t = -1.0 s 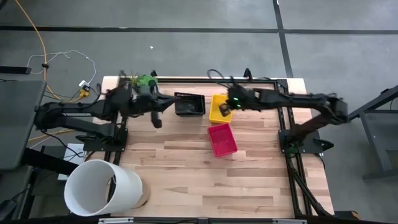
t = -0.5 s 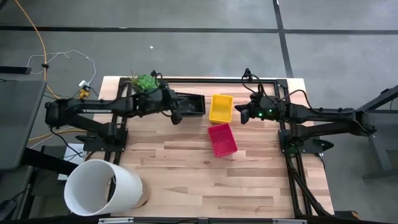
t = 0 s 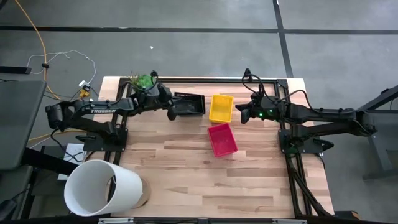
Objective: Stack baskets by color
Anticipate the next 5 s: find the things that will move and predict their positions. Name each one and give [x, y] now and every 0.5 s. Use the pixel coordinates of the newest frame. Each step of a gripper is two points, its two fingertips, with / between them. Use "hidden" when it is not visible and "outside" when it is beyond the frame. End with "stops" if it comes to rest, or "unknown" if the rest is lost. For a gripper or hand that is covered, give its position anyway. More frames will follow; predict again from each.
robot's left gripper: [182, 99]/[182, 99] [176, 101]/[176, 101] [182, 96]/[182, 96] [177, 97]/[177, 97] [178, 107]/[178, 107] [173, 118]/[173, 118] [157, 125]/[157, 125] [152, 126]/[152, 126] [156, 132]/[156, 132] stops
robot's right gripper: [235, 107]/[235, 107] [236, 105]/[236, 105] [234, 101]/[234, 101] [233, 99]/[233, 99] [236, 102]/[236, 102] [236, 103]/[236, 103] [235, 102]/[235, 102] [235, 105]/[235, 105] [234, 108]/[234, 108] [236, 114]/[236, 114] [259, 119]/[259, 119]

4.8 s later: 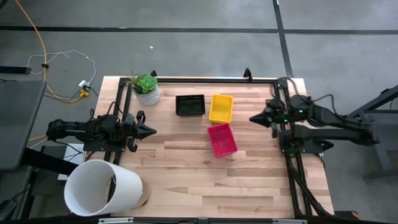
robot's right gripper: [248, 120]/[248, 120] [266, 119]/[266, 119] [252, 123]/[252, 123] [250, 126]/[250, 126] [250, 135]/[250, 135] stops

